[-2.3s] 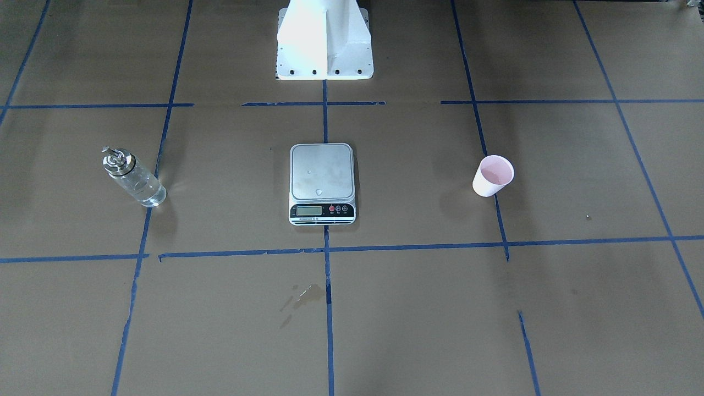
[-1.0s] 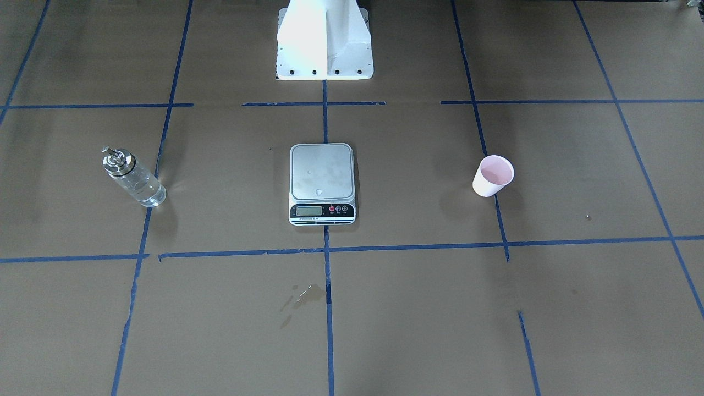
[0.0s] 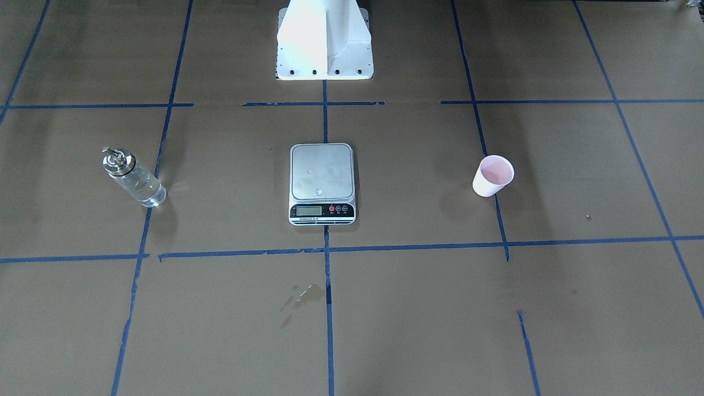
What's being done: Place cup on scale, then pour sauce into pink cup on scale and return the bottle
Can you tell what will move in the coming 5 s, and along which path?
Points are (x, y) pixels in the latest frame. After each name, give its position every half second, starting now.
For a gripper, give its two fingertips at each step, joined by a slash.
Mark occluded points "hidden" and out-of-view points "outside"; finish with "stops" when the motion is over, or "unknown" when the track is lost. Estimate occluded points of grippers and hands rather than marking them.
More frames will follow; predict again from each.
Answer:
pink cup: (493, 176) (493, 176) (493, 176) (493, 176) (493, 176) (493, 176) (491, 175) (487, 173) (423, 165) (353, 157) (325, 154)
right gripper: outside (608, 171)/(653, 187) (571, 170)/(610, 182) (527, 170)/(560, 176) (507, 170)/(534, 174) (504, 170)/(523, 174) (502, 171)/(514, 174) (502, 172)/(507, 174) (438, 164)/(443, 166) (369, 155)/(373, 157) (340, 152)/(345, 153)

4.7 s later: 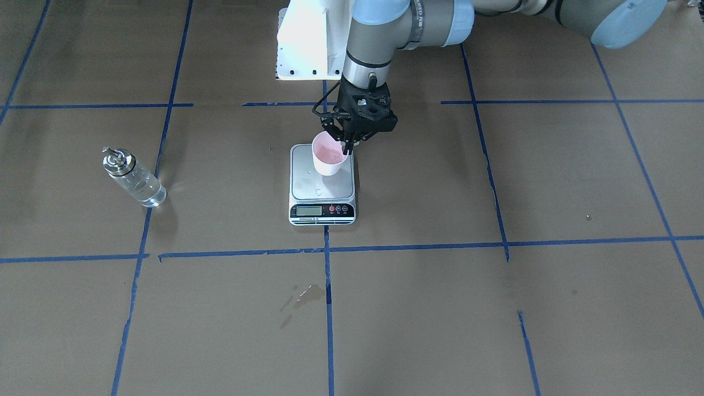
left gripper: outside outside outside outside outside outside outside (24, 109)/(73, 105) (58, 105)/(104, 102) (81, 114)/(127, 111) (92, 135)/(138, 132)
right gripper: (344, 152)/(349, 154) (338, 152)/(342, 153) (342, 151)/(355, 153) (354, 151)/(381, 153) (366, 150)/(406, 154) (372, 150)/(420, 154) outside outside outside outside outside

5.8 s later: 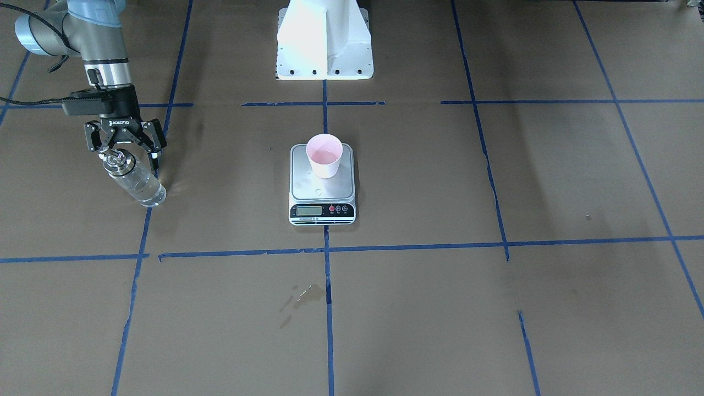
clear glass bottle with metal spout: (135, 179) (134, 179) (133, 179) (132, 179) (131, 178) (136, 178) (143, 178) (169, 173) (200, 167) (231, 161) (241, 161)
left gripper: (109, 169)/(156, 167) (111, 172)/(157, 170) (113, 175)/(156, 174) (114, 179)/(155, 178) (116, 182)/(153, 183) (121, 185)/(159, 184) (126, 188)/(167, 185) (151, 183)/(186, 176) (182, 175)/(207, 165) (212, 167)/(228, 154) (225, 164)/(237, 150)

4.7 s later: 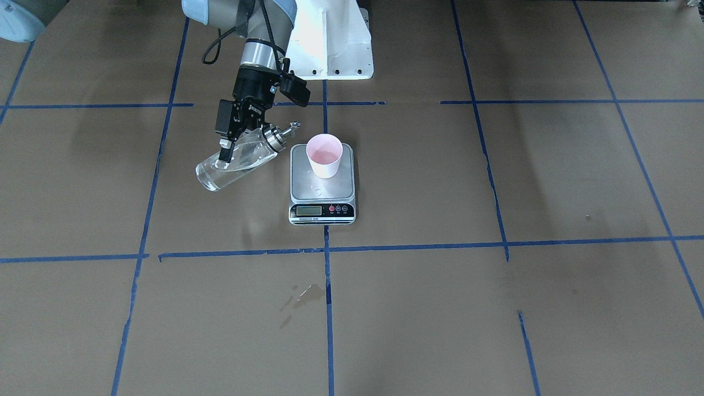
left gripper: (223, 164)/(235, 150) (226, 164)/(237, 151) (230, 164)/(240, 150) (233, 163)/(242, 149) (237, 163)/(245, 149) (238, 163)/(246, 148) (238, 163)/(246, 148) (239, 163)/(246, 148) (235, 161)/(246, 148) (232, 162)/(258, 157) (213, 165)/(246, 163)

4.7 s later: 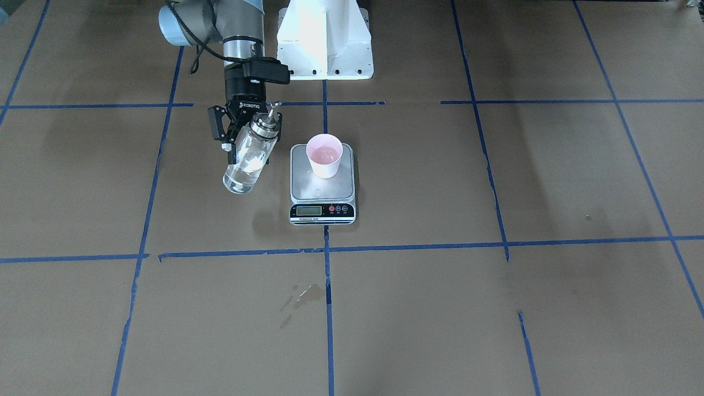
clear glass bottle with metal spout: (252, 153) (222, 156) (193, 160) (163, 163) (157, 166) stops
left gripper: (231, 163)/(263, 161) (204, 166)/(236, 164) (177, 168)/(210, 168) (149, 171)/(183, 171) (143, 174)/(178, 174) (140, 176)/(176, 176) (139, 175)/(177, 175) (137, 174)/(177, 175) (136, 172)/(179, 173) (136, 169)/(182, 169) (139, 155)/(184, 154)

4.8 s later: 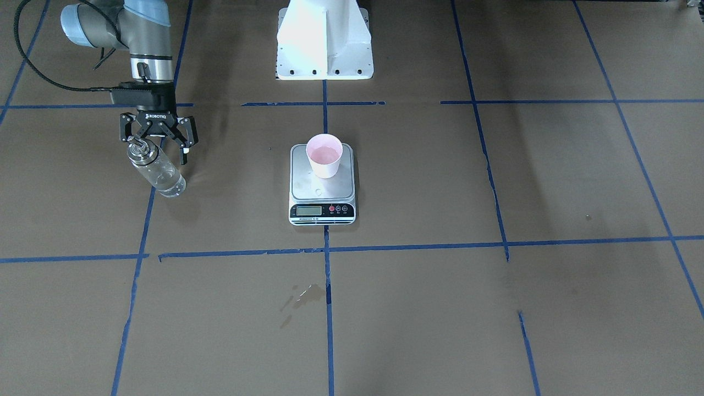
left gripper: (139, 164)/(185, 163) (140, 140)/(184, 139) outside outside outside outside outside outside outside outside outside

